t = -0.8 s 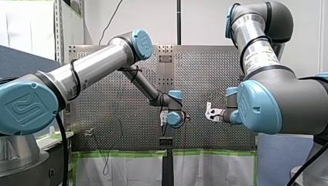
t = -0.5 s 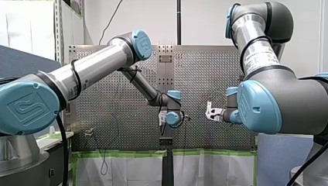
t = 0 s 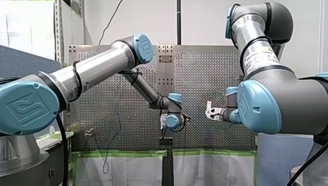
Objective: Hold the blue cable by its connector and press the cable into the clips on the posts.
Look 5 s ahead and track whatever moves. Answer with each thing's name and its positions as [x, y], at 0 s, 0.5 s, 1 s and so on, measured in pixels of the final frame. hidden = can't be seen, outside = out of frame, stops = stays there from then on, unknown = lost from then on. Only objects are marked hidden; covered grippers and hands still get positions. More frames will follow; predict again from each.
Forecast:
robot's left gripper: [184, 119] [182, 116] [179, 115] [178, 116] [174, 119] [178, 116] [181, 114] [186, 119] [187, 119] [187, 119] [185, 116]

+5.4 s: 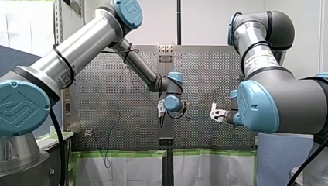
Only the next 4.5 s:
robot's left gripper: [184, 107] [179, 96] [174, 85] [168, 76] [160, 70] [153, 68] [147, 79] [144, 84] stops
robot's right gripper: [217, 116] [216, 116] [216, 116] [218, 116] [224, 115] [226, 104] [227, 97] stops

